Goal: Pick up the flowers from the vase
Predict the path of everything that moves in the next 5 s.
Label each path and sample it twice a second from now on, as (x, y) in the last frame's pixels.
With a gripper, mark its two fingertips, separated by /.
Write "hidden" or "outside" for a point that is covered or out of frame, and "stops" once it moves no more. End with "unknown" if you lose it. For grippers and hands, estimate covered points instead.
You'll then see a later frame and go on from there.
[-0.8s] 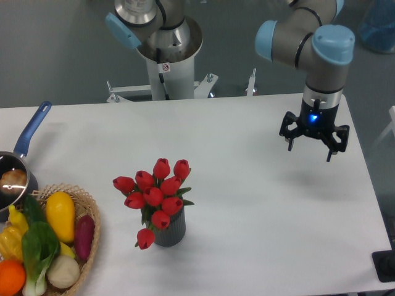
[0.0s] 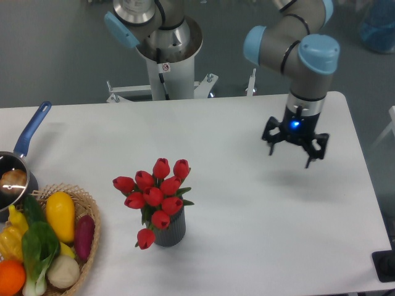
red tulip bouquet: (156, 199) (156, 199) (156, 199) (155, 199) (154, 201) (155, 200) (156, 196) (154, 177) (161, 152) (196, 125) (264, 129)
dark gray ribbed vase: (166, 216) (166, 216) (166, 216) (166, 216) (166, 217) (159, 212) (156, 206) stops
gripper: (308, 162)/(274, 151) (262, 179)/(230, 162) (211, 186)/(182, 164) (176, 189)/(148, 162) (177, 201)/(149, 172) (161, 192)/(159, 190) (162, 186)/(162, 186) (155, 167)/(155, 167) (165, 147)/(165, 147) (181, 119)/(181, 119) (264, 121)/(264, 121)

